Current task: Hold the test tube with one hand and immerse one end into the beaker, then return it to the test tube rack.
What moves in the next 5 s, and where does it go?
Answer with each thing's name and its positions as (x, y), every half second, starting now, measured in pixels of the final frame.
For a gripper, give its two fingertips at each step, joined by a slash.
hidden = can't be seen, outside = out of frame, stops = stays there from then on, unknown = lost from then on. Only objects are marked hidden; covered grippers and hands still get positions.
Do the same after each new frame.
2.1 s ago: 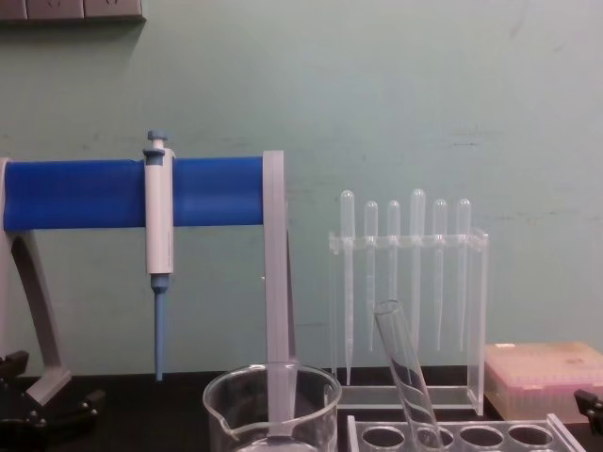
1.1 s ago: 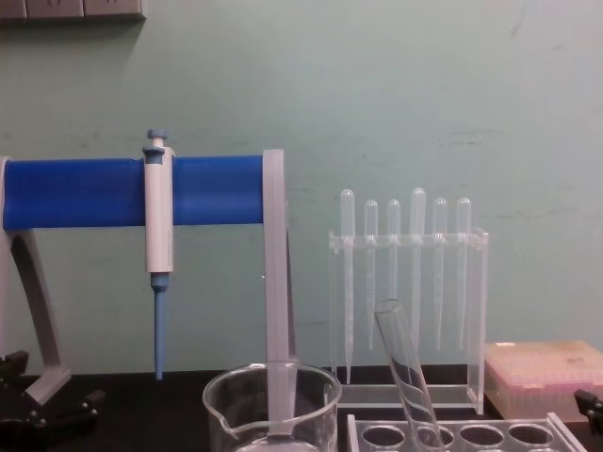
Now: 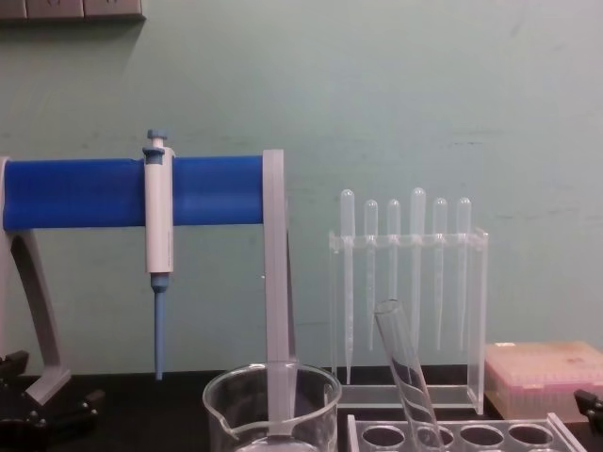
right gripper: (579, 398)/(601, 358) (579, 398)/(601, 358) (579, 398)/(601, 358) (579, 398)/(601, 358) (579, 398)/(601, 358) (579, 398)/(601, 358) (527, 409)/(544, 350) (474, 420)/(486, 342) (429, 418)/(446, 341) (385, 413)/(411, 341) (371, 403)/(394, 346)

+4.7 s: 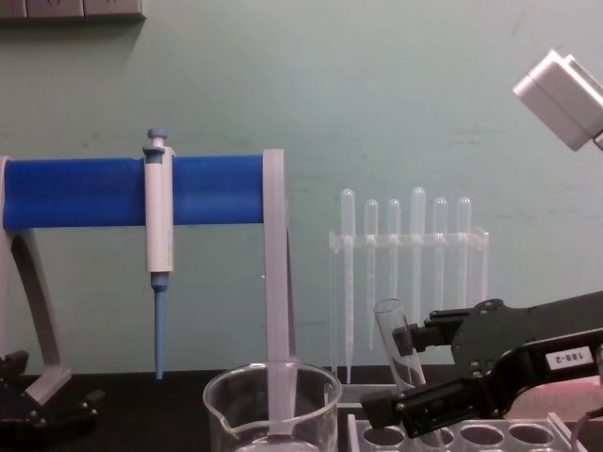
glass test tube with liquid: (419, 409) (420, 409) (420, 409) (421, 409) (425, 390) (432, 340) (439, 290) (441, 245) (439, 228) stops
right gripper: (367, 411)/(397, 342) (373, 399)/(392, 349) (378, 387)/(388, 357) (378, 385)/(388, 357) (384, 358)/(393, 334) (395, 295)/(406, 277) (407, 232)/(418, 221) (413, 179)/(425, 173) (411, 163)/(423, 157) stops

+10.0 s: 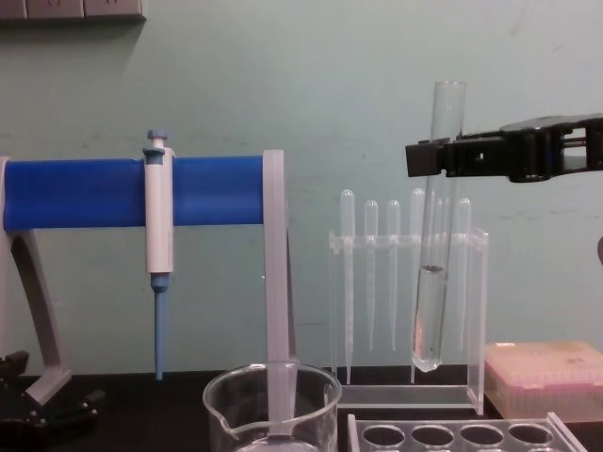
glass test tube with liquid: (438, 227) (438, 227) (424, 217) (409, 207) (395, 198) (327, 204) (285, 225) (287, 280) (286, 313) (285, 346) (285, 367)
right gripper: (411, 161)/(423, 155) (411, 161)/(423, 155) (397, 150)/(410, 146) (384, 140)/(396, 136) (370, 129)/(383, 126) (298, 135)/(313, 131) (253, 159)/(269, 153) (255, 218)/(272, 207) (254, 257)/(272, 244) (253, 297)/(271, 281) (253, 321)/(271, 304)

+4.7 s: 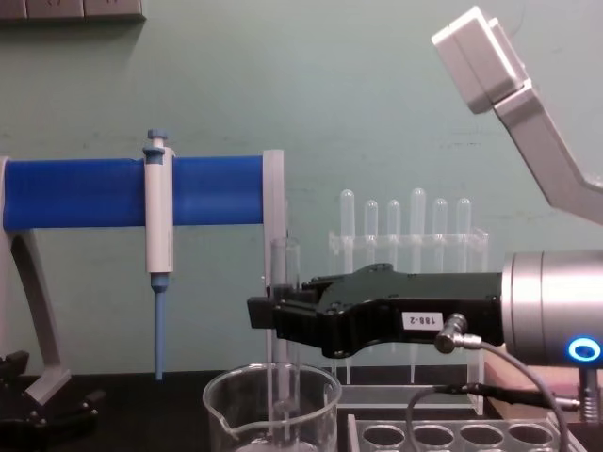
glass test tube with liquid: (285, 360) (285, 371) (285, 383) (285, 392) stops
right gripper: (253, 313)/(270, 296) (253, 326)/(271, 309) (253, 340)/(271, 322) (253, 351)/(271, 332) stops

